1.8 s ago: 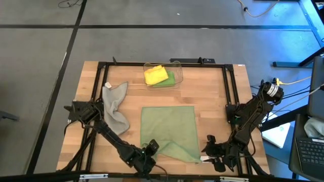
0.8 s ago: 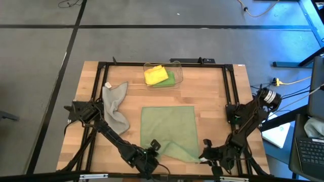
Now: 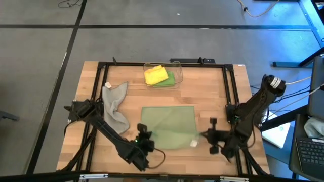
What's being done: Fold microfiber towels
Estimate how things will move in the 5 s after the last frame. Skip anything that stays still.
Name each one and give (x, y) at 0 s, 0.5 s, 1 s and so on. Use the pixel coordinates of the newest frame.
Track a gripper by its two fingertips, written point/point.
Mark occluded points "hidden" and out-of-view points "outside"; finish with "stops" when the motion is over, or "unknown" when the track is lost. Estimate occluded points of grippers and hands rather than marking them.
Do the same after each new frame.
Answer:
light green microfiber towel: (169, 128) (169, 124) (169, 123) (169, 122) stops
robot's left gripper: (152, 132)/(152, 132) (145, 119)/(145, 119) (147, 113)/(147, 113) (147, 111)/(147, 111) (143, 109)/(143, 109) (142, 109)/(143, 109) (142, 108)/(142, 110) (145, 115)/(146, 118) (168, 128)/(168, 132) (175, 123)/(175, 127) (175, 123)/(175, 126)
robot's right gripper: (199, 134)/(199, 134) (196, 118)/(196, 118) (194, 116)/(194, 115) (195, 113)/(195, 113) (193, 113)/(193, 112) (193, 112)/(193, 111) (192, 114)/(193, 108) (188, 123)/(188, 117) (196, 136)/(195, 130) (193, 135)/(193, 129) (193, 138)/(193, 131)

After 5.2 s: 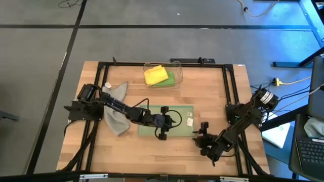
light green microfiber towel: (167, 121) (167, 121) (167, 122) (165, 124) (163, 128) (160, 133) (159, 136) stops
robot's left gripper: (176, 123)/(176, 126) (179, 119)/(178, 122) (178, 121)/(178, 124) (178, 121)/(178, 125) (177, 128)/(177, 132) (170, 150)/(169, 153) (165, 155)/(165, 159) (165, 154)/(165, 158) (165, 154)/(165, 158) (166, 153)/(166, 157) (166, 152)/(166, 156)
robot's right gripper: (193, 138)/(193, 132) (190, 139)/(191, 134) (192, 139)/(192, 135) (192, 138)/(192, 138) (185, 148)/(185, 147) (173, 156)/(173, 156) (166, 168)/(164, 165) (168, 170)/(164, 161) (183, 161)/(179, 155) (188, 161)/(185, 156) (185, 155)/(182, 150)

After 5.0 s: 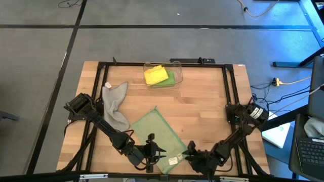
light green microfiber towel: (159, 139) (159, 139) (158, 139) (158, 139) (158, 139) (156, 137) (151, 132) (149, 128) stops
robot's left gripper: (166, 152)/(166, 156) (166, 153)/(166, 156) (166, 153)/(165, 157) (166, 153)/(165, 157) (166, 153)/(165, 157) (164, 153)/(164, 157) (157, 150)/(158, 154) (149, 147)/(151, 150) (151, 144)/(152, 147) (152, 143)/(154, 147) (154, 141)/(156, 144)
robot's right gripper: (185, 155)/(182, 150) (181, 150)/(179, 146) (179, 150)/(177, 146) (179, 153)/(177, 149) (178, 152)/(178, 151) (172, 145)/(172, 145) (162, 135)/(162, 134) (156, 122)/(156, 122) (152, 116)/(152, 116) (153, 119)/(152, 115) (153, 116)/(151, 109)

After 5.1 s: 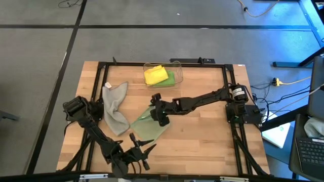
robot's left gripper: (155, 140)/(156, 144) (153, 142)/(154, 146) (153, 142)/(154, 146) (153, 141)/(155, 145) (154, 141)/(156, 144) (155, 140)/(157, 143) (156, 142)/(157, 145) (154, 132)/(154, 135) (144, 130)/(143, 133) (138, 127)/(135, 131) (138, 123)/(135, 128)
robot's right gripper: (152, 114)/(149, 107) (160, 125)/(158, 118) (157, 126)/(154, 119) (155, 119)/(153, 112) (149, 112)/(148, 105) (146, 113)/(145, 105) (169, 122)/(166, 115) (180, 132)/(178, 125) (178, 137)/(175, 129) stops

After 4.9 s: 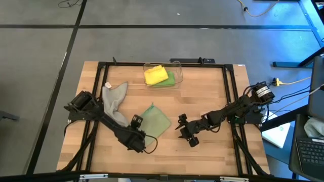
light green microfiber towel: (151, 126) (152, 126) (152, 126) (150, 132) (149, 135) (149, 136) (149, 137) stops
robot's left gripper: (137, 124)/(135, 128) (138, 123)/(136, 127) (139, 130)/(139, 130) (137, 142)/(137, 142) (137, 144)/(137, 145) (139, 144)/(139, 146) (137, 148)/(137, 149) (140, 151)/(140, 152) (137, 151)/(136, 153) stops
robot's right gripper: (178, 137)/(175, 130) (178, 137)/(175, 130) (178, 137)/(175, 130) (178, 137)/(175, 130) (178, 137)/(175, 130) (179, 138)/(175, 131) (179, 138)/(175, 131) (178, 138)/(175, 131) (178, 139)/(175, 132) (169, 147)/(166, 140) (153, 152)/(153, 151)

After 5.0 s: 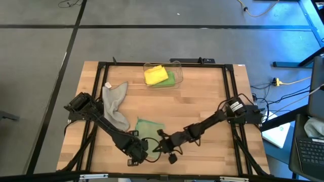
light green microfiber towel: (148, 139) (146, 139) (145, 139) (145, 139) (145, 139) (146, 141) (148, 145) (150, 147) stops
robot's left gripper: (137, 149)/(137, 151) (136, 152)/(136, 154) (136, 149)/(137, 150) (142, 140)/(142, 141) (135, 140)/(135, 141) (130, 137)/(130, 137) (145, 145)/(146, 146) (146, 148)/(146, 149) (145, 145)/(145, 146) (149, 146)/(149, 147) (143, 155)/(143, 156)
robot's right gripper: (153, 152)/(153, 151) (151, 152)/(150, 151) (152, 153)/(152, 153) (153, 154)/(153, 154) (153, 154)/(153, 154) (153, 155)/(153, 154) (157, 159)/(156, 158) (158, 156)/(157, 155) (160, 150)/(160, 150) (161, 160)/(159, 157) (159, 156)/(154, 151)

